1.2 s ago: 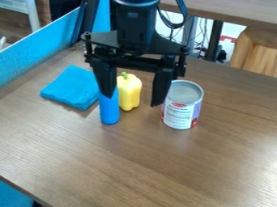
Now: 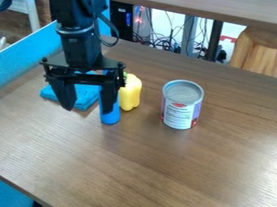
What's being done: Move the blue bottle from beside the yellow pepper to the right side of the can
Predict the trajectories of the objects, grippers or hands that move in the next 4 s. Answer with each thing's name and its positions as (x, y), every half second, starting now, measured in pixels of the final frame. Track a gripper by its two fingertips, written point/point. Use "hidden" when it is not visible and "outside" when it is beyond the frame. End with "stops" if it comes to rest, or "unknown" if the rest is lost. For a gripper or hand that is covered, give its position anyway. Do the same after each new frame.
blue bottle: (109, 98) (109, 98) (109, 95) (109, 91) (111, 90) (109, 85) (142, 98) (183, 116) (220, 134)
black robot gripper: (69, 110)/(106, 113) (81, 104)/(118, 109) (90, 91)/(125, 95) (97, 75)/(130, 80) (103, 71)/(124, 74) (102, 63)/(117, 64) (134, 73)/(152, 76) (176, 89)/(196, 94) (215, 110)/(235, 116)

